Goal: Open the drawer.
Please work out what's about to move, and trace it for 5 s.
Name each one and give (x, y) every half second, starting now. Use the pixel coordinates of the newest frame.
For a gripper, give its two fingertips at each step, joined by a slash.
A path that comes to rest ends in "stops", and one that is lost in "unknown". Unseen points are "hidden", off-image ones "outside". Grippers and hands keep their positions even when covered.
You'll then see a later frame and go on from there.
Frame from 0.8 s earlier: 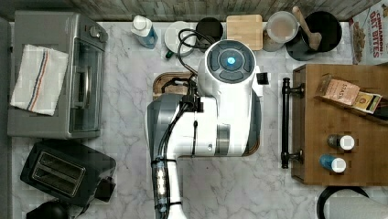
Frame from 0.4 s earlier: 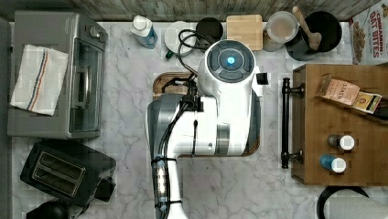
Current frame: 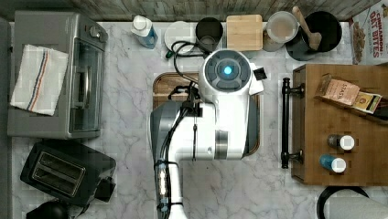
wooden drawer with black handle: (334, 123) (334, 123) (334, 123) (334, 123) (334, 123) (334, 123) (334, 123) (334, 123) (334, 123) (329, 123) (322, 123)
gripper: (231, 107)/(203, 93) (247, 109)/(217, 109) (283, 102)/(253, 100) (309, 117)/(279, 112) (304, 124)/(277, 119) (301, 122)/(274, 120) (299, 121)/(272, 119) (296, 123)/(270, 120) (291, 126)/(266, 121) (287, 126)/(263, 127) (280, 124)/(257, 120)

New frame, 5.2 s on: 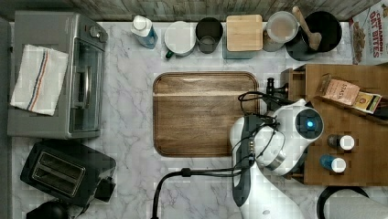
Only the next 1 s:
wooden drawer with black handle: (319, 123) (294, 123) (275, 123)
gripper: (274, 124)/(251, 118) (249, 122)/(226, 117) (231, 122)/(207, 118)

